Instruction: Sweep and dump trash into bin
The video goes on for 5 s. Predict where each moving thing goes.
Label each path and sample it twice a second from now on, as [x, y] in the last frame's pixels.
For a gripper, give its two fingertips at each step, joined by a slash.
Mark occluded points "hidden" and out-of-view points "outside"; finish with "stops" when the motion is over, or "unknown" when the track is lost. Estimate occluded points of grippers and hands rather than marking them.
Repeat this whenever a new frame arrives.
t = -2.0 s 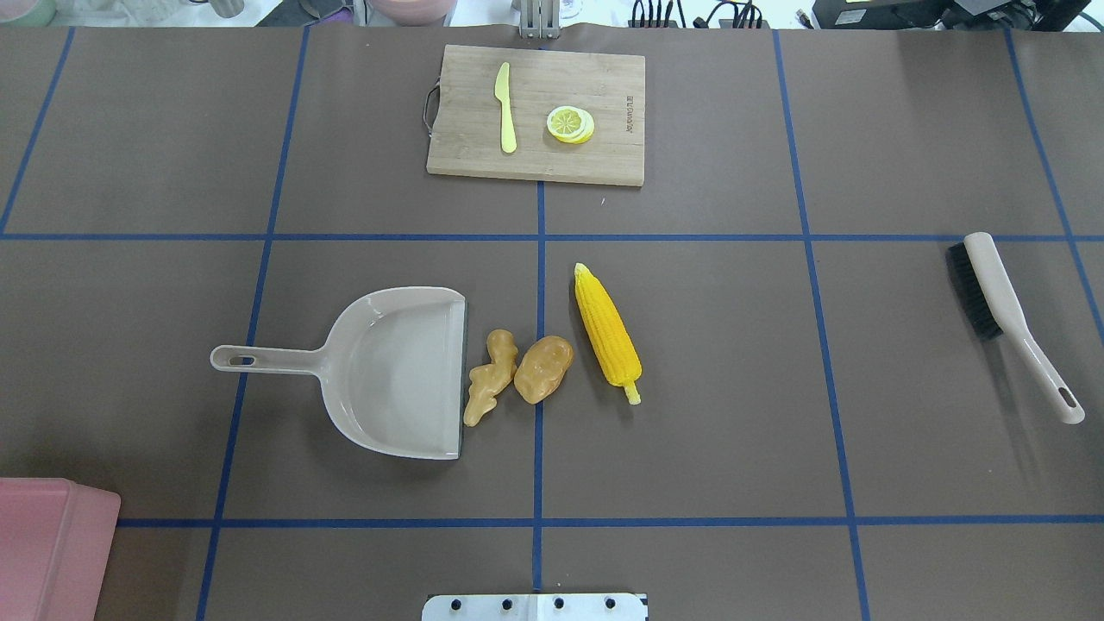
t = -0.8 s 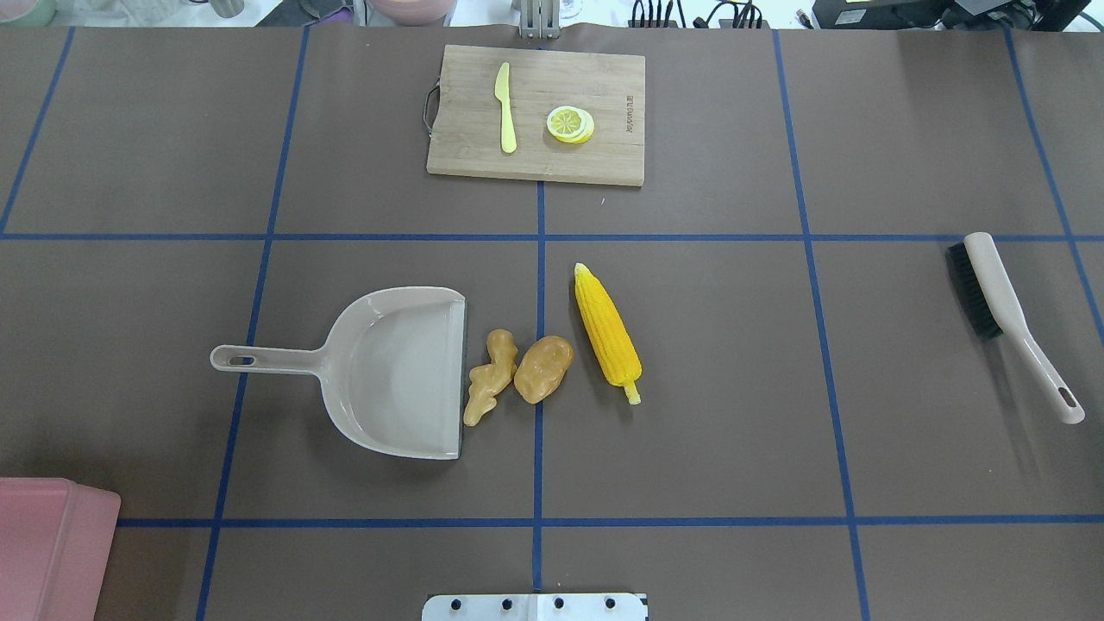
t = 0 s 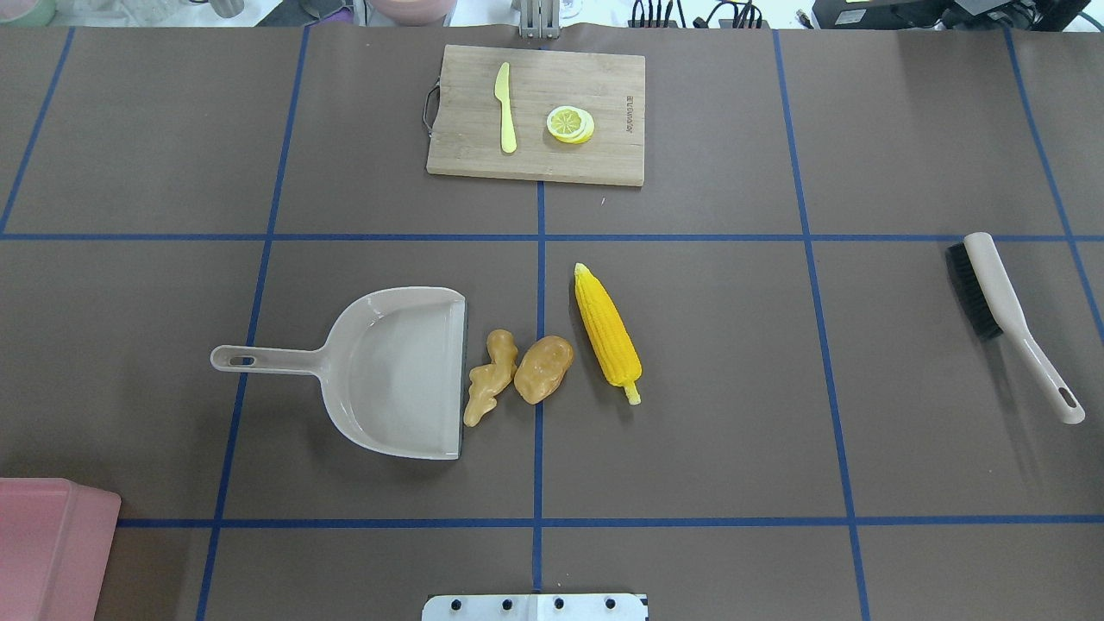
robot's left gripper: outside outside/[10, 251] [36, 248]/[84, 290] [114, 284]/[139, 349] [197, 268]/[203, 340] [200, 254]/[190, 327] [206, 267]/[204, 339] [242, 307]/[240, 377] [253, 317]/[252, 385] [274, 310]/[275, 376] [282, 309]/[282, 376]
robot's right gripper: outside outside outside outside [1040, 360]/[1101, 361] [1020, 397]/[1078, 393] [996, 416]/[1054, 406] [1019, 432]/[1077, 424] [1024, 422]/[1081, 412] [1030, 390]/[1088, 375] [1016, 373]/[1073, 358]

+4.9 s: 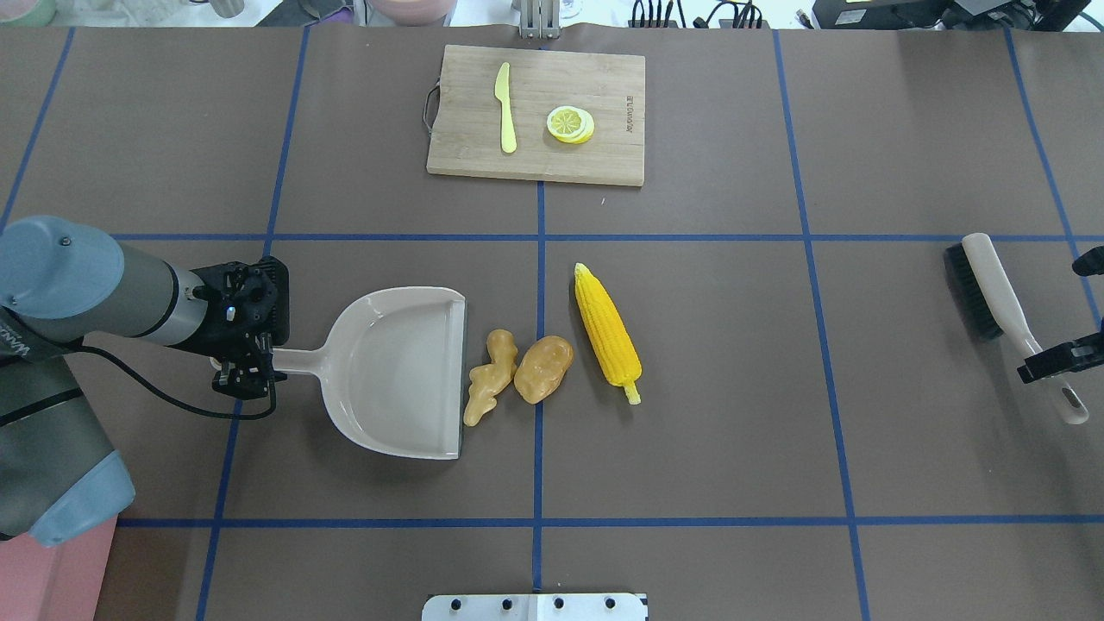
white brush with black bristles: [1006, 314] [1006, 314] [1006, 314] [1005, 314] [990, 295] [929, 214] [821, 229] [740, 283] [714, 325] [672, 391] [635, 387]
yellow corn cob: [607, 331] [607, 331] [607, 331] [607, 331] [607, 331] [607, 331] [607, 331] [607, 331] [607, 331] [606, 331] [585, 333]
robot's left gripper: [281, 309]/[281, 376] [281, 311]/[282, 378] [276, 321]/[275, 387] [275, 324]/[274, 391] [274, 328]/[273, 393] [272, 328]/[273, 394] [265, 330]/[266, 396] stops
robot's right gripper: [1020, 376]/[1078, 362] [1007, 378]/[1065, 363] [1009, 386]/[1053, 376] [1024, 398]/[1055, 391] [1030, 388]/[1047, 384] [961, 303]/[981, 300] [849, 309]/[868, 302] [756, 375]/[777, 372] [694, 456]/[715, 454] [677, 479]/[697, 476] [636, 465]/[656, 462]

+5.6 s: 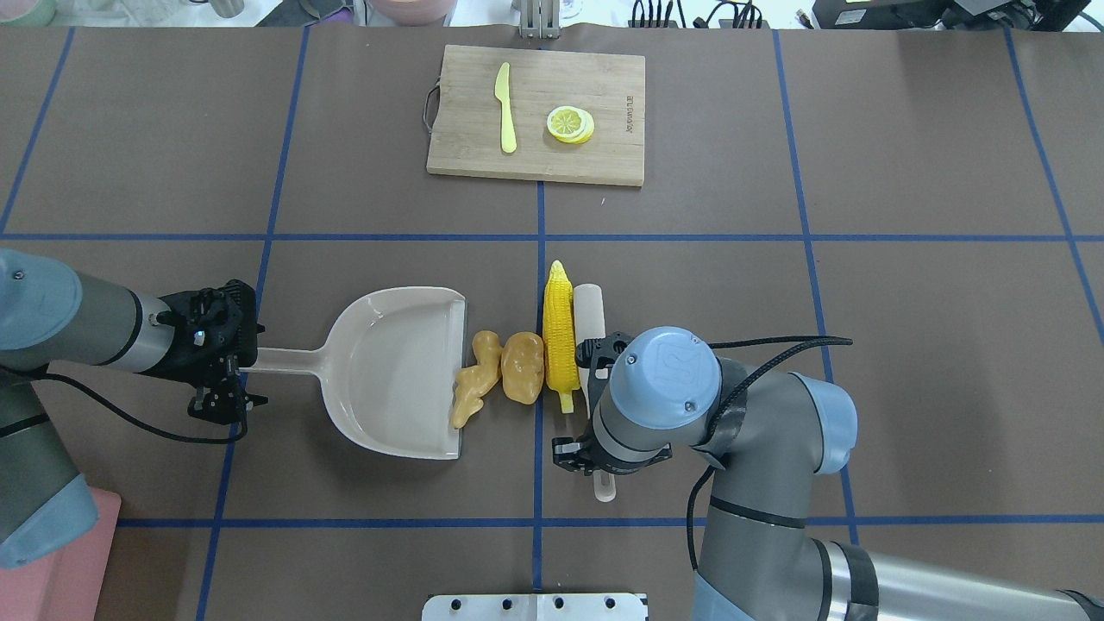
white brush with black bristles: [593, 381] [558, 381] [530, 379] [488, 378] [454, 387] [436, 399] [430, 404] [454, 414] [486, 404] [520, 360] [559, 347]
yellow corn cob: [561, 335] [527, 335] [496, 334] [458, 330] [425, 328] stops
brown potato: [523, 367] [489, 366] [456, 365] [410, 360] [370, 345] stops
ginger root: [478, 378] [449, 383] [416, 394] [383, 403] [368, 410] stops
robot's right gripper: [586, 469]/[605, 468] [545, 470]/[564, 469] [514, 467]/[534, 467] [464, 465]/[484, 465] [430, 476]/[451, 477] [407, 488]/[428, 490] [401, 494]/[422, 496] [423, 504]/[445, 506] [457, 497]/[479, 499] [503, 452]/[525, 452] [549, 439]/[570, 437]

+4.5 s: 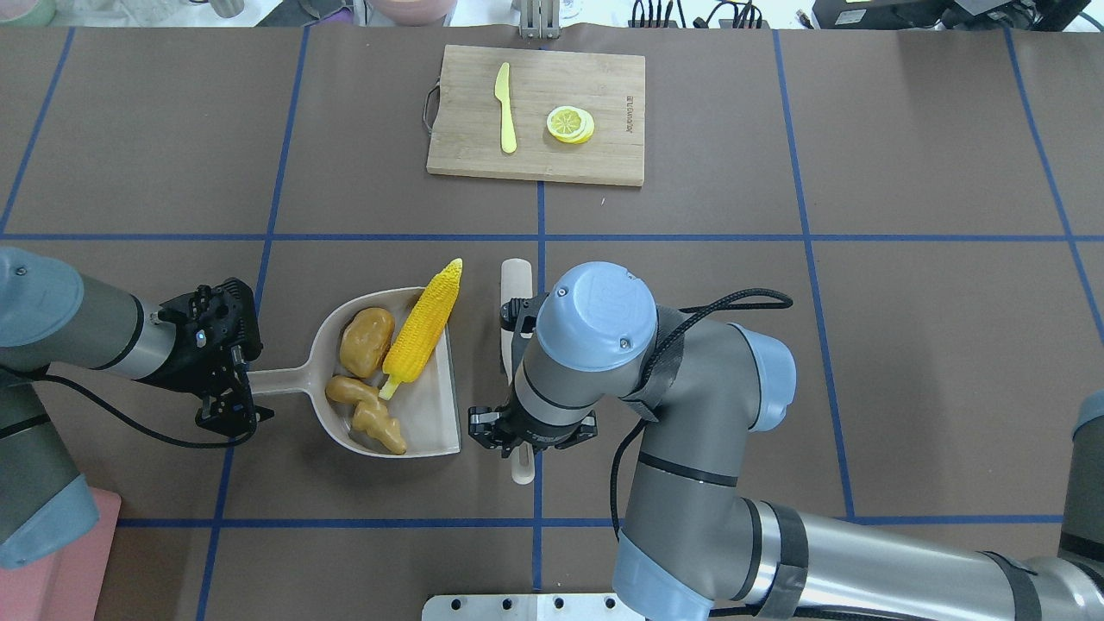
white brush with black bristles: [518, 361] [557, 348] [601, 336] [638, 329] [657, 309] [664, 289] [661, 289] [659, 291] [659, 291] [662, 284] [667, 271]
yellow corn cob: [423, 328] [423, 328] [423, 328] [423, 328] [423, 328] [423, 328] [423, 328] [423, 328] [423, 328] [423, 328] [444, 301]
brown potato: [366, 342] [366, 342] [366, 342] [366, 342] [366, 342] [366, 342] [366, 342] [366, 342] [366, 342] [366, 342] [376, 308]
ginger root: [367, 414] [367, 414] [367, 414] [367, 414] [367, 414] [367, 414] [367, 414] [367, 414] [367, 414] [367, 414] [374, 369]
robot's left gripper: [259, 352]/[268, 414] [260, 349]/[267, 412] [258, 346]/[267, 409] [255, 342]/[264, 406] [252, 342]/[261, 406] [253, 342]/[262, 406] [254, 342]/[262, 406] [254, 342]/[262, 406] [255, 341]/[263, 406] [256, 342]/[264, 404] [264, 363]/[268, 386]
robot's right gripper: [501, 454]/[522, 454] [547, 439]/[568, 438] [609, 431]/[630, 427] [662, 424]/[683, 419] [675, 410]/[697, 404] [682, 388]/[703, 383] [681, 387]/[702, 381] [680, 391]/[700, 385] [679, 391]/[700, 385] [681, 385]/[702, 379] [686, 372]/[707, 366]

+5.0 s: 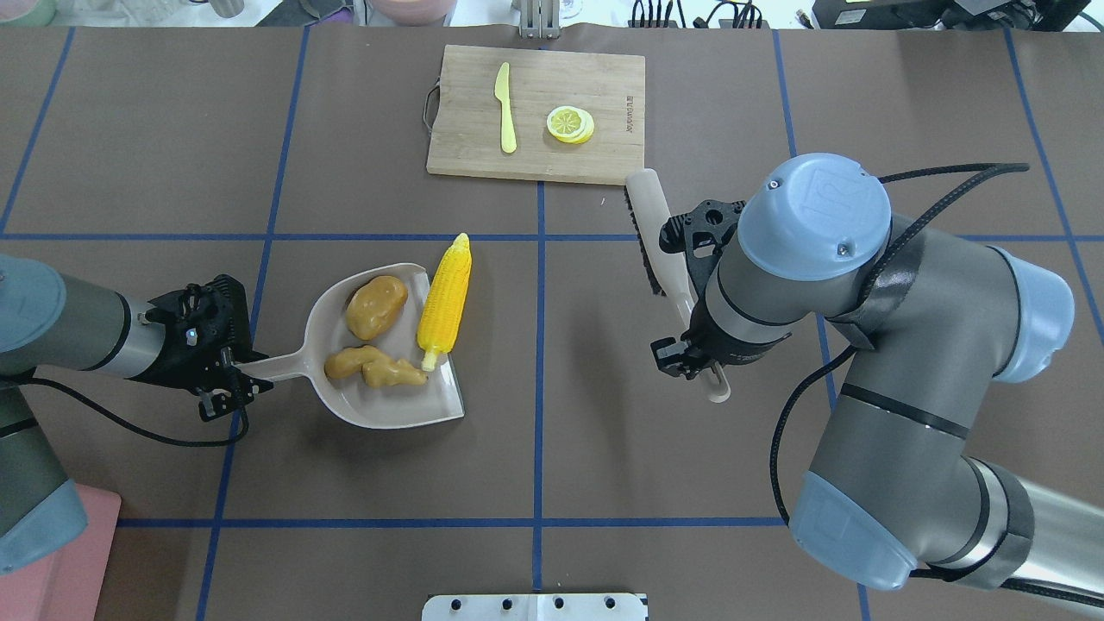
white brush with black bristles: [668, 271] [680, 239] [687, 249] [686, 307] [649, 316] [600, 322] [548, 325] [510, 337] [482, 354] [453, 368] [432, 373]
yellow corn cob: [445, 300] [498, 299] [509, 299] [493, 300] [497, 299] [499, 298] [496, 299] [477, 302] [447, 308] [417, 313] [403, 314]
brown potato: [376, 307] [378, 302] [378, 302] [378, 302] [378, 301] [378, 298] [378, 297] [378, 297] [373, 301] [361, 310] [354, 312]
robot's right gripper: [687, 371]/[708, 365] [701, 342]/[722, 336] [710, 352]/[731, 345] [711, 403]/[731, 396] [667, 409]/[688, 403] [609, 415]/[629, 409] [553, 407]/[572, 403] [516, 429]/[536, 425] [489, 445]/[510, 441] [457, 459]/[478, 455] [428, 468]/[450, 464]

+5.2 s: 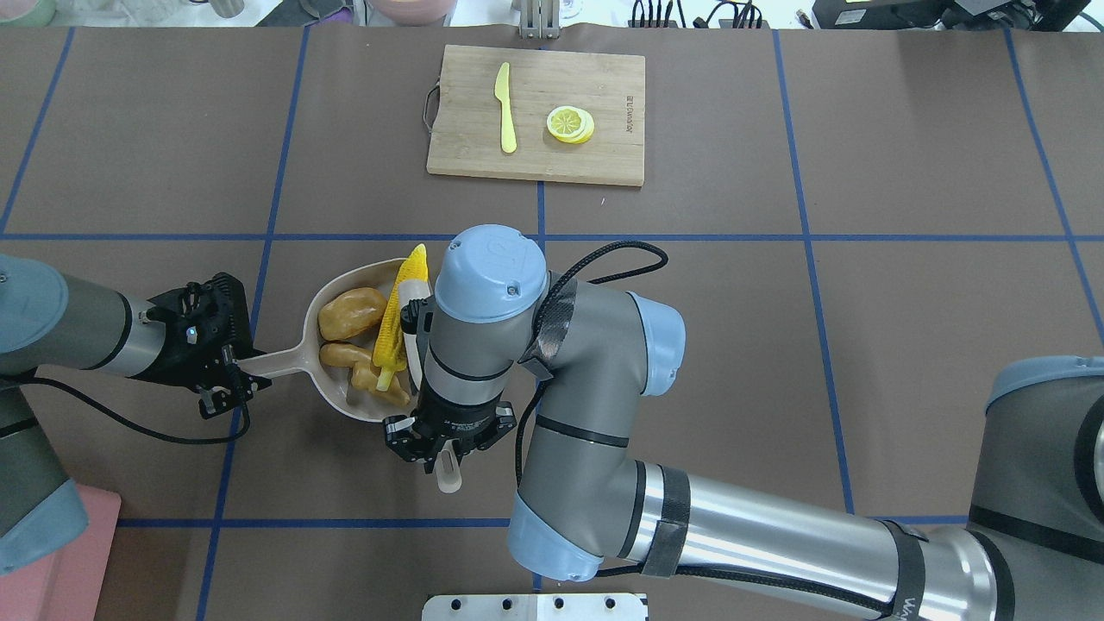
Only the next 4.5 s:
grey dustpan: [367, 345] [367, 343] [370, 341] [373, 336] [367, 324] [318, 311] [255, 293] [193, 302] [132, 328] [91, 344]
white brush with black bristles: [426, 374] [453, 379] [482, 366] [519, 353] [591, 330] [731, 258] [889, 227] [990, 257] [1021, 289] [1026, 299]
yellow corn cob: [400, 314] [402, 317] [406, 315] [408, 309] [398, 297] [347, 284] [281, 258] [220, 264] [160, 288] [120, 303]
brown potato: [352, 312] [353, 307] [357, 305] [358, 300] [346, 292] [290, 284] [219, 268] [155, 278] [94, 302] [55, 318]
ginger root: [364, 371] [361, 374] [363, 372] [366, 367] [358, 358] [313, 352] [254, 335] [194, 346] [134, 374] [93, 389]
robot's left gripper: [264, 371]/[265, 372] [265, 369]/[265, 370] [268, 366]/[268, 367] [272, 363]/[272, 363] [264, 360]/[264, 361] [212, 367]/[212, 368] [145, 364]/[145, 364] [73, 385]/[74, 385] [13, 413]/[13, 413] outside
robot's right gripper: [427, 469]/[448, 465] [453, 473]/[475, 470] [483, 449]/[504, 446] [515, 449]/[535, 446] [597, 430]/[617, 427] [751, 339]/[771, 336] [912, 317]/[933, 314] [1024, 356]/[1046, 353] [1048, 378]/[1068, 376] [1050, 387]/[1069, 384]

